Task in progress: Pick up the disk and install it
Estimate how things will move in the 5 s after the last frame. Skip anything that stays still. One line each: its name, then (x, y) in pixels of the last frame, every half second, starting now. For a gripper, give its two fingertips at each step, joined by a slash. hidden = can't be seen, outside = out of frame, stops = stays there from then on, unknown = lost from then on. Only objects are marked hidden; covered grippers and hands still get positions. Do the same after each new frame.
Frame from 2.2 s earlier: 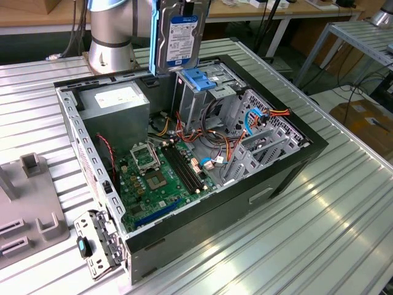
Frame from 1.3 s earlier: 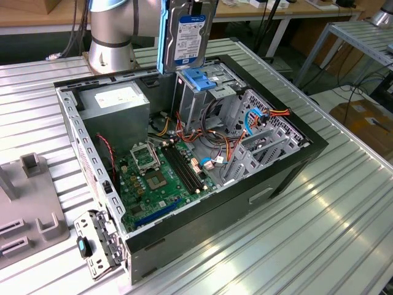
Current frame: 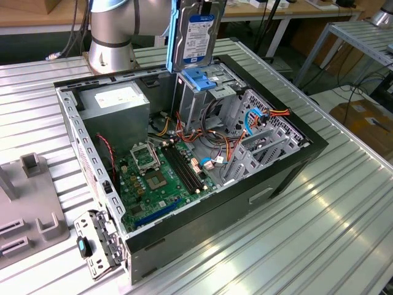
hard disk in blue caddy: (196, 30) (198, 30) (200, 29) (202, 29) (204, 29) (206, 29) (208, 29) (209, 29) (210, 29) stops
gripper: (196, 8)/(203, 14) (198, 8)/(206, 14) (201, 8)/(208, 13) (203, 8)/(210, 13) (204, 8)/(211, 13) (207, 7)/(215, 13) (209, 7)/(217, 13) (209, 7)/(217, 13) (210, 7)/(217, 13) (213, 7)/(220, 13) (215, 7)/(222, 13)

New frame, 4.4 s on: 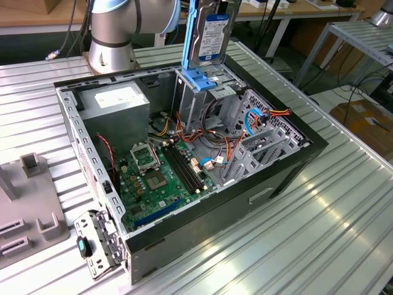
hard disk in blue caddy: (211, 29) (212, 29) (214, 30) (215, 31) (216, 31) (217, 32) (217, 32) stops
gripper: (212, 7)/(220, 13) (215, 7)/(222, 13) (215, 7)/(223, 13) (217, 8)/(224, 14) (218, 9)/(225, 15) (219, 10)/(226, 16) stops

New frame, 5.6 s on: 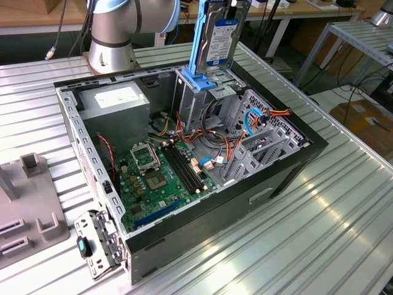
hard disk in blue caddy: (219, 34) (220, 35) (221, 36) (222, 37) (223, 38) (225, 39) (226, 40) (226, 41) (228, 42) (229, 43) (230, 44)
gripper: (221, 12)/(229, 18) (222, 12)/(229, 18) (223, 13)/(231, 19) (224, 14)/(232, 20) (225, 15)/(233, 21) (226, 16)/(234, 22) (228, 17)/(236, 23) (229, 17)/(237, 23) (230, 18)/(238, 24) (231, 19)/(240, 25) (233, 20)/(241, 26)

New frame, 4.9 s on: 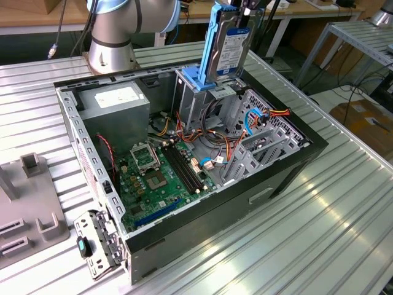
hard disk in blue caddy: (230, 44) (231, 45) (232, 46) (234, 47) (234, 47) (235, 48) stops
gripper: (232, 20)/(241, 26) (234, 21)/(242, 27) (235, 22)/(244, 28) (236, 23)/(244, 29) (237, 23)/(245, 29) stops

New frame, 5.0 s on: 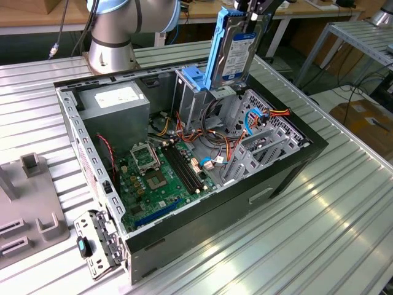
hard disk in blue caddy: (236, 50) (237, 51) (238, 51) (239, 52) (239, 52) (240, 53) (241, 53) (241, 53) (243, 53) (246, 53) (249, 53)
gripper: (239, 25)/(247, 31) (240, 25)/(248, 32) (240, 26)/(249, 33) (242, 27)/(250, 33) (242, 28)/(251, 34) (243, 28)/(251, 34) (243, 28)/(252, 35) (244, 29)/(253, 35) (245, 29)/(254, 35) (249, 28)/(257, 35) (251, 28)/(260, 35)

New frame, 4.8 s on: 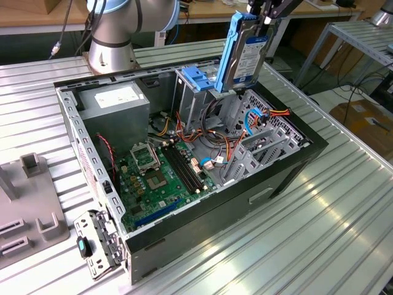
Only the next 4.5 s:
hard disk in blue caddy: (248, 53) (250, 53) (253, 54) (257, 55) (258, 55) (258, 55) (258, 54) stops
gripper: (250, 28)/(259, 35) (253, 28)/(262, 35) (256, 29)/(265, 36) (259, 30)/(268, 36) (261, 30)/(270, 37) (262, 30)/(271, 37) (262, 30)/(271, 36) (263, 28)/(272, 34) stops

